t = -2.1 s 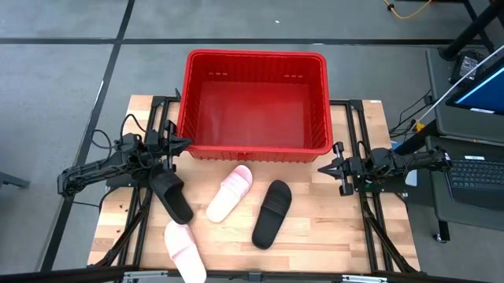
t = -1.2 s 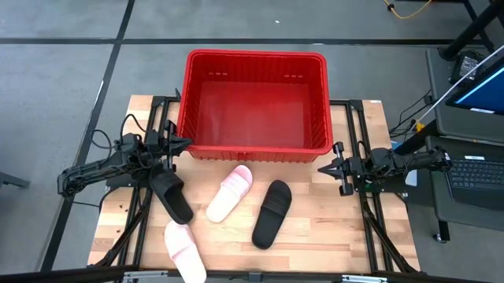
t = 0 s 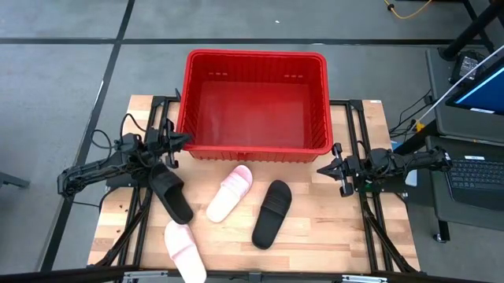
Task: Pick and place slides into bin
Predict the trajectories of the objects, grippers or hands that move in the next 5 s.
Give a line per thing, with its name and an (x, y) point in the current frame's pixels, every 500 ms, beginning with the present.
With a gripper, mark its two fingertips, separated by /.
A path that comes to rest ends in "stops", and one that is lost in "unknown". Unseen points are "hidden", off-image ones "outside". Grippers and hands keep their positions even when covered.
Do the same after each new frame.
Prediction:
robot's left gripper: (192, 135)/(192, 135) (192, 145)/(192, 145) (188, 143)/(188, 144) (187, 138)/(187, 139) (192, 138)/(192, 138) (199, 161)/(199, 161) (203, 178)/(203, 178) (190, 191)/(190, 191) (185, 199)/(185, 199) (184, 197)/(186, 201) (180, 196)/(185, 205)
robot's right gripper: (318, 171)/(318, 171) (318, 171)/(318, 171) (321, 168)/(320, 168) (327, 163)/(327, 162) (315, 157)/(315, 157) (299, 162)/(299, 162) (295, 165)/(295, 165) (295, 166)/(295, 166) (296, 168)/(296, 167) stops

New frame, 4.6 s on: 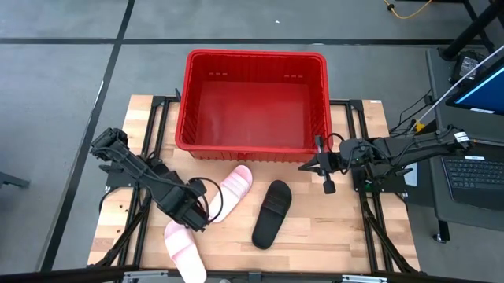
black slide sandal: (171, 193) (171, 193) (171, 193) (171, 193) (171, 193) (171, 193) (171, 193) (171, 194) (172, 196) (187, 202) (211, 198)
robot's left gripper: (184, 197)/(186, 201) (178, 194)/(184, 203) (168, 185)/(174, 194) (173, 177)/(179, 185) (171, 182)/(177, 190) (170, 182)/(175, 190) (169, 183)/(173, 191) (170, 188)/(170, 188) (175, 188)/(175, 188) (186, 185)/(186, 185) (212, 188)/(212, 188)

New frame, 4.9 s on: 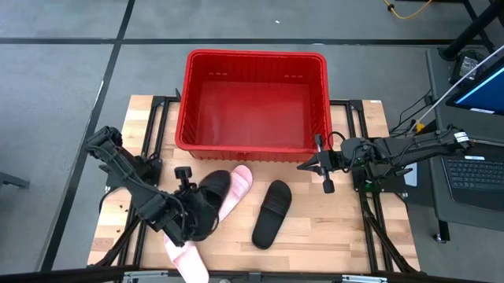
black slide sandal: (208, 204) (221, 174) (232, 141) (230, 105) (231, 95) (225, 96) (220, 97) (216, 99) (215, 102) (214, 104) (213, 106)
robot's left gripper: (206, 188)/(206, 188) (221, 172)/(221, 172) (227, 125)/(227, 125) (224, 85)/(224, 85) (227, 78)/(227, 78) (218, 82)/(218, 82) (215, 82)/(215, 82) (210, 86)/(210, 86) (211, 90)/(212, 90) stops
robot's right gripper: (297, 169)/(297, 168) (295, 165)/(295, 165) (294, 157)/(294, 156) (296, 148)/(296, 148) (305, 148)/(305, 148) stops

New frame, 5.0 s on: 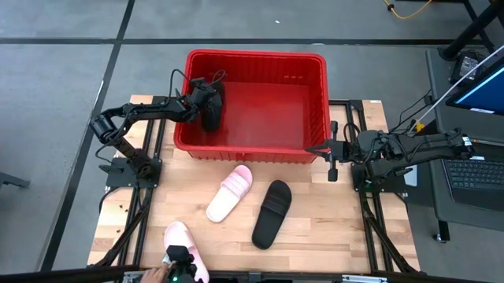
robot's left gripper: (211, 92)/(211, 92) (212, 91)/(212, 94) (212, 90)/(213, 95) (215, 88)/(215, 93) (213, 90)/(213, 96) (213, 92)/(213, 97) (212, 92)/(213, 97) (218, 82)/(218, 88) (219, 79)/(220, 85) (217, 105)/(217, 106) (217, 120)/(217, 120)

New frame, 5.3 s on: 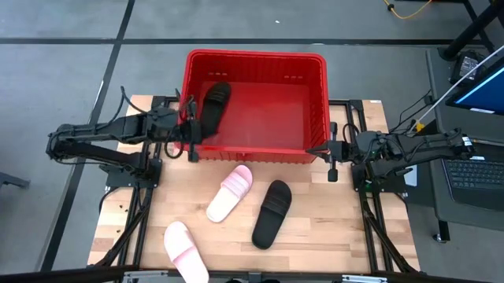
robot's left gripper: (219, 132)/(219, 132) (225, 157)/(225, 157) (224, 176)/(224, 176) (233, 189)/(233, 189) (237, 196)/(237, 196) (237, 194)/(237, 196) (235, 198)/(235, 201) (235, 199)/(234, 202) (235, 199)/(235, 202) (234, 203)/(233, 206) (234, 203)/(233, 206)
robot's right gripper: (305, 151)/(305, 151) (304, 162)/(304, 162) (298, 184)/(298, 184) (291, 209)/(291, 209) (290, 213)/(290, 212) (286, 216)/(286, 211) (286, 226)/(286, 220) (288, 226)/(288, 225) (287, 225)/(287, 224) (285, 228)/(287, 222) (283, 230)/(288, 219)

